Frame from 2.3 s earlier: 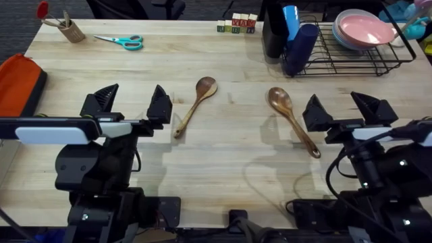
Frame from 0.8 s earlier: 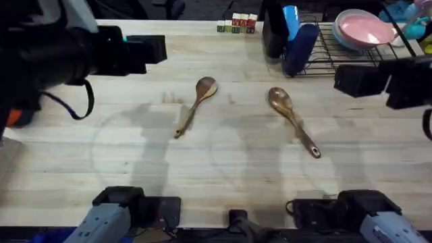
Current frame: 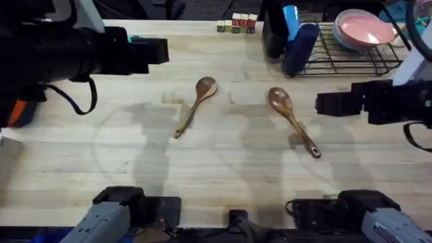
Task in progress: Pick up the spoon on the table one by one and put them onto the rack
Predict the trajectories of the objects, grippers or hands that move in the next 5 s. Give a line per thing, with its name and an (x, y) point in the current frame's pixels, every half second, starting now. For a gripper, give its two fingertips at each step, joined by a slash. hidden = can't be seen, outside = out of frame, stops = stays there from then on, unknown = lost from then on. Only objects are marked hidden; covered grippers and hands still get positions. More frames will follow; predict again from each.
large glossy wooden spoon: (292, 120) (292, 120) (293, 120) (293, 120) (294, 120) (293, 83) (292, 45) (292, 12) (294, 6) (293, 6) (291, 9)
robot's right gripper: (319, 100)/(355, 98) (300, 111)/(330, 111) (281, 117)/(308, 113) (289, 119)/(300, 117) (293, 117)/(293, 117) (285, 88)/(285, 88) (283, 30)/(283, 30) outside outside outside outside

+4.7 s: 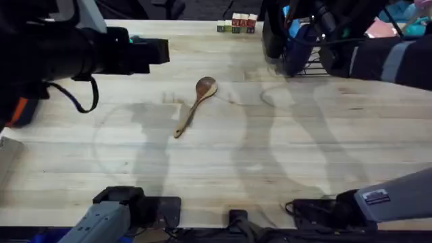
large glossy wooden spoon: (292, 7) (289, 10) (285, 15) (281, 17) (277, 17) (272, 16) stops
robot's left gripper: (116, 50)/(157, 50) (121, 54)/(160, 54) (121, 54)/(160, 54) (120, 51)/(160, 51) (120, 50)/(160, 51) (120, 51)/(160, 51) (134, 57)/(171, 58) (168, 75)/(200, 84) (183, 95)/(208, 105) (184, 97)/(208, 107) (195, 100)/(196, 101)
robot's right gripper: outside outside (289, 8)/(289, 8) (279, 13)/(292, 10) (277, 14)/(297, 9) (287, 34)/(327, 20) (301, 45)/(344, 29) stops

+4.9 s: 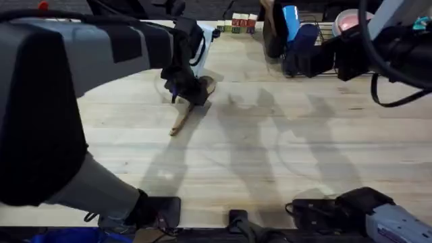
two-tone wooden spoon: (193, 104) (194, 101) (215, 38) (236, 8) (264, 2) (277, 6) (283, 9) (281, 14) stops
robot's left gripper: (193, 100)/(197, 102) (196, 98)/(196, 98) (217, 36)/(217, 36) outside outside outside outside (286, 9)/(286, 9) (280, 16)/(285, 16) (279, 9)/(291, 10) outside
robot's right gripper: (301, 45)/(344, 29) (302, 38)/(347, 21) (304, 35)/(349, 19) (304, 35)/(349, 19) (304, 35)/(349, 19) (305, 28)/(352, 11) (305, 28)/(352, 11) (305, 28)/(352, 11) (305, 29)/(352, 12) (304, 36)/(349, 19) (304, 36)/(349, 19)

